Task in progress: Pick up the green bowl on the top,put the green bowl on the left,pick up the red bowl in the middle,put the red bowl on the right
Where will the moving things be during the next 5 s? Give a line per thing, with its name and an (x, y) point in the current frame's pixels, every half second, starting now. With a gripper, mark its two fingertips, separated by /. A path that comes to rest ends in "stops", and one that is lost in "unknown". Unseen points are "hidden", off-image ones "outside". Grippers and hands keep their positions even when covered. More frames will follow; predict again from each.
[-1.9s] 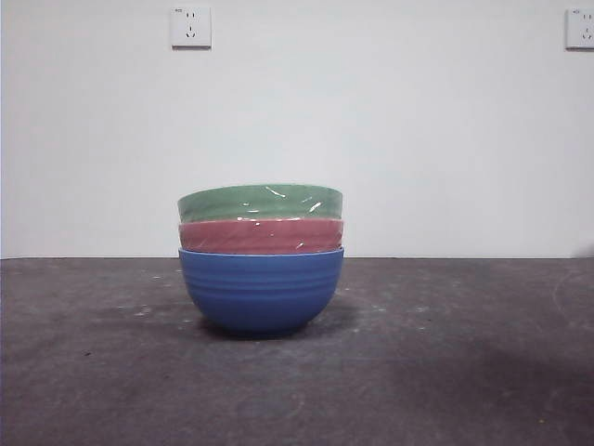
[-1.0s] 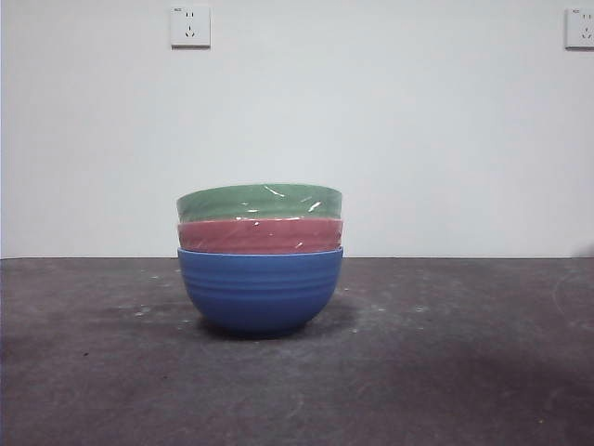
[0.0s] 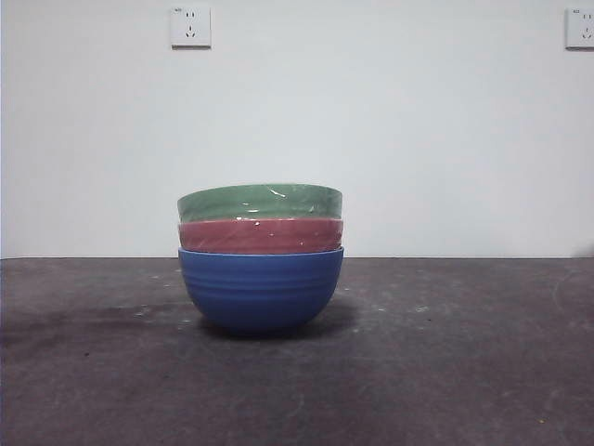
green bowl: (260, 229) (260, 229) (260, 229) (260, 229) (236, 205) (92, 44) (49, 274) (72, 312) stops
red bowl: (261, 260) (261, 260) (261, 260) (261, 260) (245, 256) (255, 261) (253, 261) (253, 261) (254, 261) (254, 261) (263, 262)
blue bowl: (261, 289) (261, 289) (261, 289) (261, 289) (247, 286) (255, 289) (253, 289) (253, 289) (254, 289) (254, 289) (263, 289)
left gripper: outside (101, 2)/(71, 11) (259, 80)/(229, 109) (272, 193)/(248, 195) (265, 168)/(258, 166) outside (91, 229)/(82, 227) (107, 268)/(84, 268) (111, 44)/(49, 76) outside outside
right gripper: outside outside (513, 20)/(554, 56) (513, 21)/(555, 57) (513, 21)/(555, 57) (513, 22)/(555, 57) (512, 21)/(554, 56) (499, 17)/(541, 53) (361, 34)/(396, 71) (280, 155)/(311, 166) (224, 239)/(238, 235)

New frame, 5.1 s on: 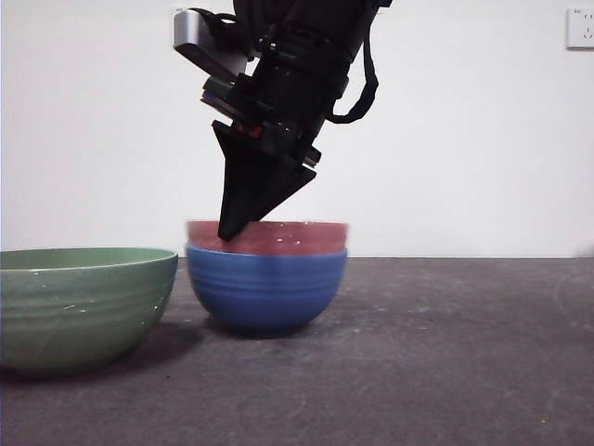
red bowl: (267, 263) (282, 200) (516, 81) (471, 278) (453, 299) stops
right gripper: (225, 238)/(233, 235) (238, 168)/(246, 165) (455, 61)/(461, 60) (393, 240)/(400, 238) (344, 151)/(395, 155) outside outside outside outside outside outside

